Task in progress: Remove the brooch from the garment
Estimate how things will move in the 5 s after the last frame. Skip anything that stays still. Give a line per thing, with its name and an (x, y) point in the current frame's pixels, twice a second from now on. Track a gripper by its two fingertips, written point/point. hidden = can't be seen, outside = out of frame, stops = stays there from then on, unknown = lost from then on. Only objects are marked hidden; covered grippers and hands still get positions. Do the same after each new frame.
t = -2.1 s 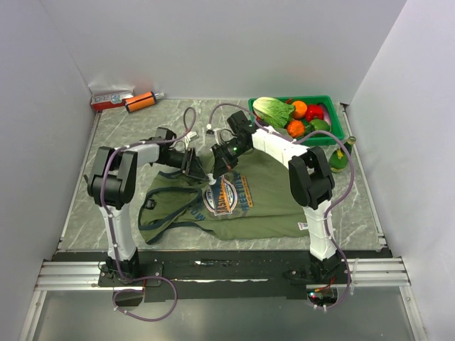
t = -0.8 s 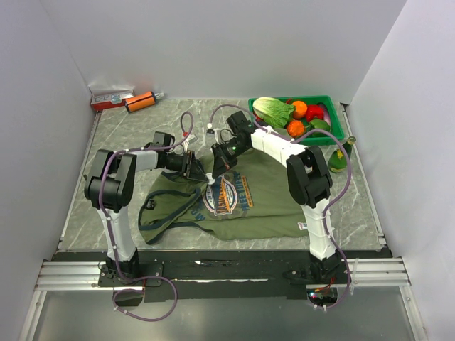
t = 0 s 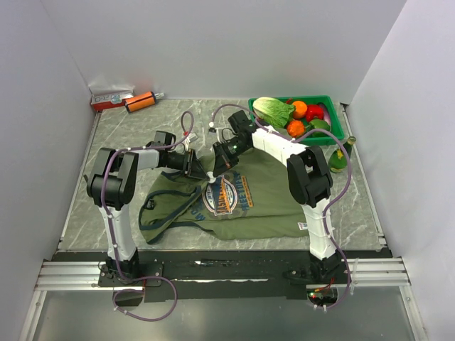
round white brooch: (211, 178) (211, 178) (212, 178) (213, 178) (214, 176) (214, 174) (212, 175) (206, 171) (207, 164) (196, 151) (198, 150)
robot's left gripper: (209, 179)/(210, 179) (209, 179)/(210, 179) (210, 180)/(210, 180) (211, 180)/(211, 179) (212, 177)/(213, 176) (212, 176)/(213, 175) (212, 175)/(214, 174) (206, 153)/(210, 154) (183, 169)/(188, 168) (185, 177)/(190, 175) (178, 173)/(184, 170)
robot's right gripper: (213, 176)/(213, 176) (213, 176)/(213, 176) (213, 177)/(213, 177) (214, 177)/(214, 177) (215, 174)/(215, 174) (215, 173)/(215, 173) (214, 173)/(214, 173) (207, 171)/(207, 171) (210, 165)/(210, 165) (198, 152)/(198, 152) (199, 149)/(199, 149)

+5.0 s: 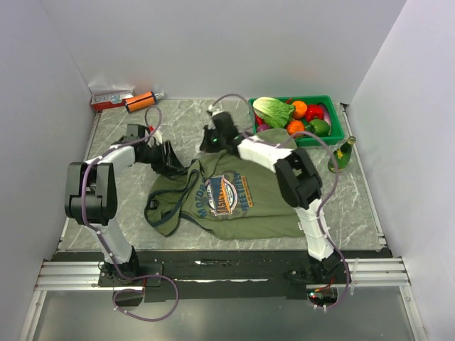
round white brooch: (198, 150) (228, 135) (232, 145) (230, 152) (221, 173) (215, 190) (212, 186) stops
olive green printed tank top: (241, 192) (241, 192) (241, 192) (234, 188) (224, 185) stops
robot's left gripper: (178, 171)/(184, 168) (176, 153)/(184, 154) (160, 182)/(166, 184) (149, 163)/(155, 164) (172, 148)/(180, 150) (198, 181)/(205, 179) (207, 184)/(211, 182) stops
robot's right gripper: (201, 148)/(201, 148) (236, 125)/(236, 125) (237, 150)/(237, 150) (233, 151)/(233, 151) (223, 173)/(223, 173) (218, 188)/(218, 188) (215, 184)/(215, 184) stops

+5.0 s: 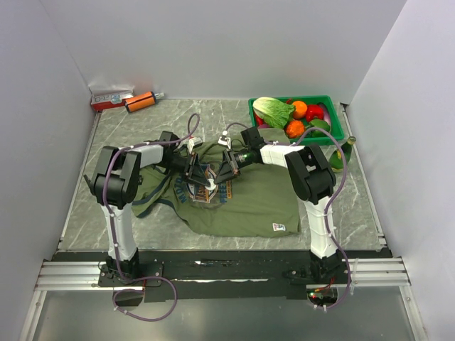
round white brooch: (211, 185) (212, 185) (212, 185) (210, 185) (205, 183) (206, 183) (205, 180) (179, 153) (147, 164) hidden hidden
robot's left gripper: (210, 185)/(210, 185) (211, 185)/(211, 185) (212, 186)/(212, 186) (212, 188)/(214, 187) (205, 177)/(207, 176) (205, 177)/(207, 177) (207, 176)/(207, 176) (182, 150)/(182, 150) (148, 159)/(148, 159) (105, 155)/(105, 155) (108, 169)/(108, 169)
robot's right gripper: (213, 183)/(213, 183) (214, 182)/(214, 182) (214, 182)/(214, 182) (212, 181)/(212, 181) (209, 179)/(209, 179) (209, 179)/(209, 179) (209, 175)/(210, 175) (231, 135)/(241, 134) (229, 140)/(241, 137) (226, 148)/(239, 142) (225, 151)/(239, 144)

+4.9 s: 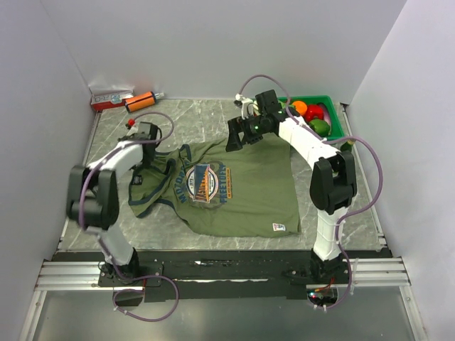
robot's left gripper: (109, 167)/(109, 167) (104, 174)/(104, 174) (104, 183)/(104, 183) (105, 184)/(105, 184) (103, 182)/(103, 182) (105, 181)/(105, 181) (102, 182)/(102, 182) (102, 180)/(106, 180) (103, 180)/(109, 181) (109, 169)/(125, 171) (154, 94)/(177, 98)
robot's right gripper: (226, 150)/(240, 143) (223, 157)/(237, 148) (223, 158)/(237, 149) (223, 159)/(236, 149) (222, 160)/(236, 150) (222, 160)/(236, 150) (223, 161)/(236, 150) (222, 162)/(235, 151) (222, 162)/(235, 151) (224, 160)/(238, 149) (239, 96)/(261, 86)

